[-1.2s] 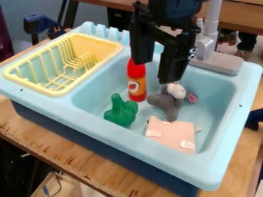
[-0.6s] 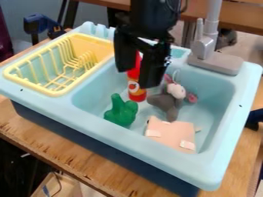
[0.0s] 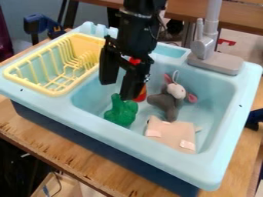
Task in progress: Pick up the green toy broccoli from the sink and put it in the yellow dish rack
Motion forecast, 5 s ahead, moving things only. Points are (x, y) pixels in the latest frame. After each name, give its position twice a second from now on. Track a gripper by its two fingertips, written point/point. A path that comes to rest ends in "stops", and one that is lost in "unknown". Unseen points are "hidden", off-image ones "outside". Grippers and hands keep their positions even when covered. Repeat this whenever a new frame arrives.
green toy broccoli: (121, 111) (121, 111) (121, 111) (119, 106) (115, 97) (113, 37) (95, 14) (91, 27) (94, 44) (91, 53) (92, 54)
black robot gripper: (109, 82)/(128, 98) (102, 88)/(121, 101) (108, 99)/(125, 110) (108, 98)/(123, 106) (105, 88)/(117, 95) (98, 29)/(112, 33) (80, 7)/(94, 9) (80, 22)/(94, 24) (83, 39)/(98, 40) (82, 48)/(96, 50) (84, 49)/(98, 50)

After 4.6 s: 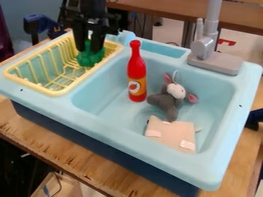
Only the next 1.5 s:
green toy broccoli: (90, 55) (92, 55) (91, 59) (90, 62)
black robot gripper: (81, 50)/(96, 52) (83, 46)/(99, 48) (79, 33)/(103, 36) (76, 23)/(107, 26)

